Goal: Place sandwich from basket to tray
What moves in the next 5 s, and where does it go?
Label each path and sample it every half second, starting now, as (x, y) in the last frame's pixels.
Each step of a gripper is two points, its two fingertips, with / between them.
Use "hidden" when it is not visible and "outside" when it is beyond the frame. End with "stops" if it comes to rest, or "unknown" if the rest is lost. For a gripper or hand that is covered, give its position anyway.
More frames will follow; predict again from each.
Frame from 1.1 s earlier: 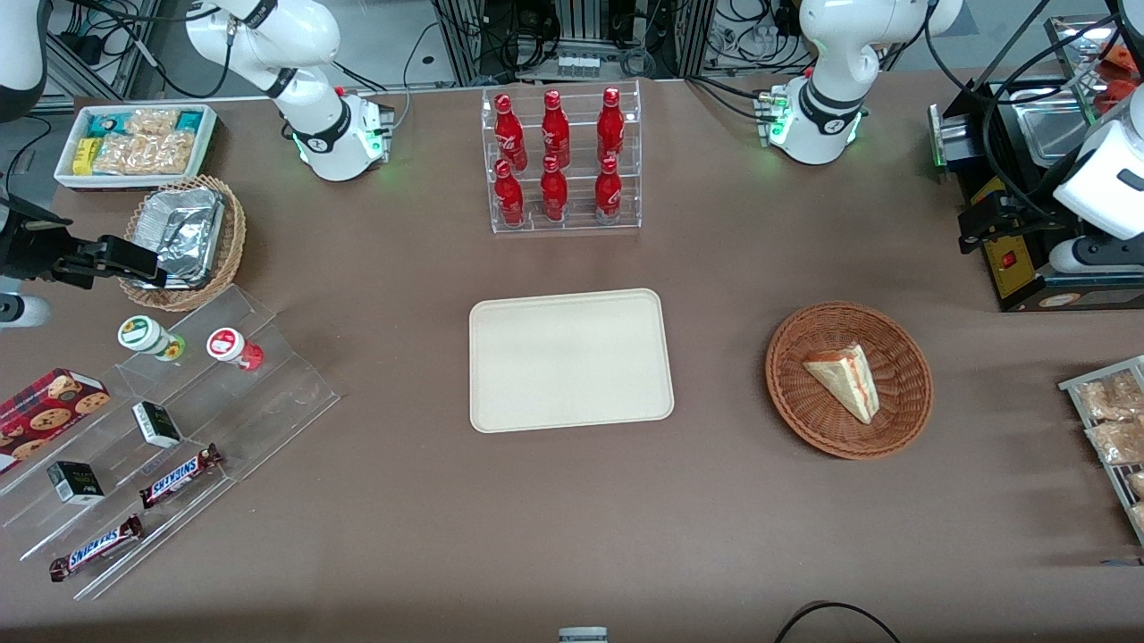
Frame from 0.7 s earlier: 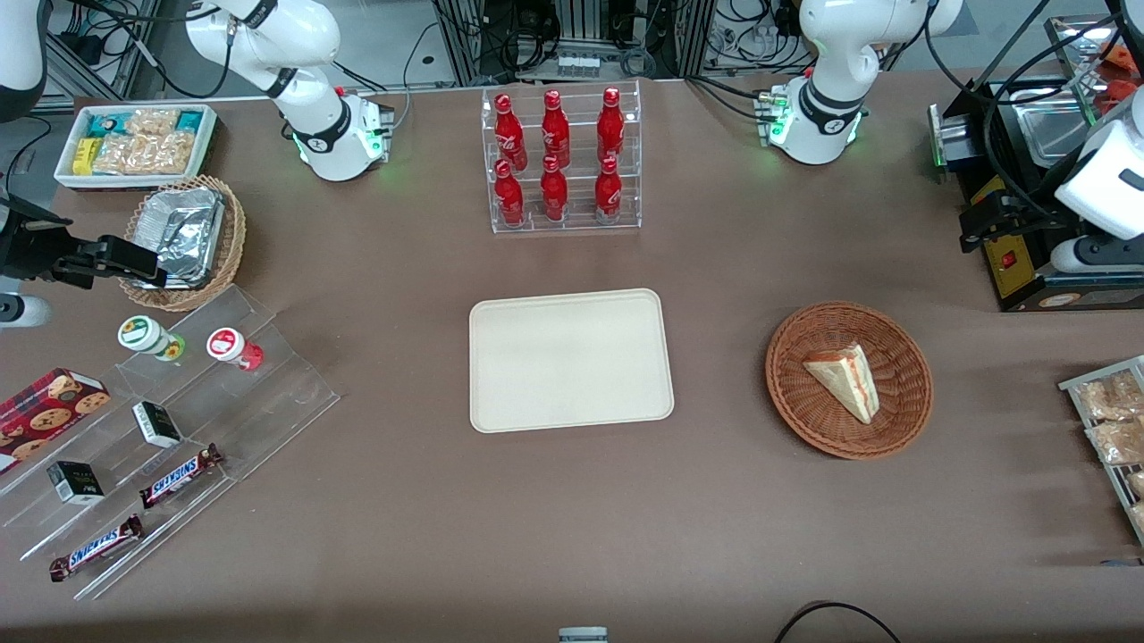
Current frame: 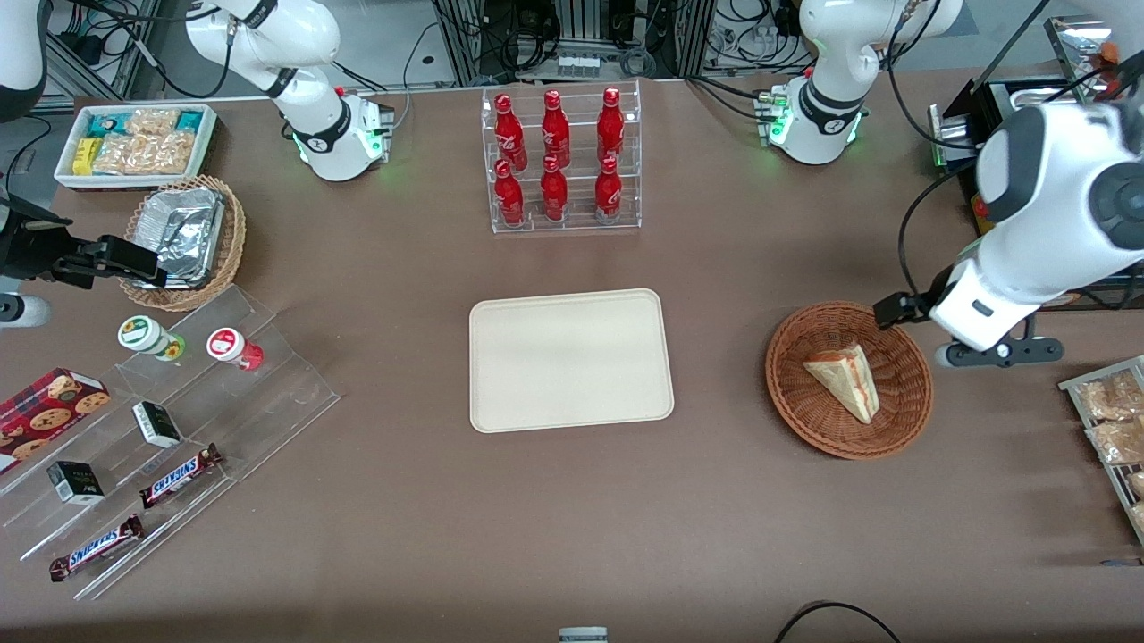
triangular sandwich: (847, 379) (847, 379) (847, 379) (847, 379) (847, 379) (852, 378) (814, 371) (718, 359) (633, 353) (591, 351) (578, 349)
gripper: (883, 324)/(945, 319) (861, 358)/(909, 336) (844, 366)/(885, 342) (833, 374)/(872, 350) (834, 372)/(860, 357) (849, 372)/(860, 366) (821, 346)/(830, 343) (708, 329)/(718, 328) (623, 329)/(632, 329) (585, 334)/(593, 334) (576, 331)/(584, 332)

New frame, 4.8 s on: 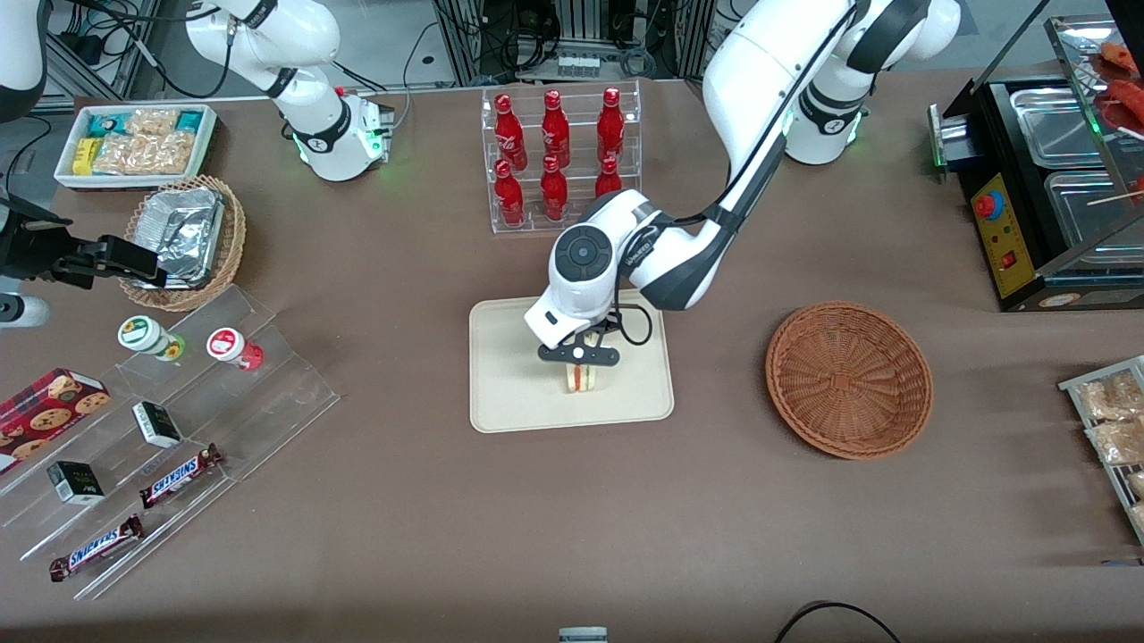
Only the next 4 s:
gripper: (578, 333)/(585, 333) (573, 330)/(581, 330) (561, 329)/(587, 330) (556, 331)/(608, 329) (662, 306)/(724, 294) (800, 296)/(868, 287) (885, 277)/(954, 272) (913, 267)/(983, 263) (911, 276)/(982, 273)

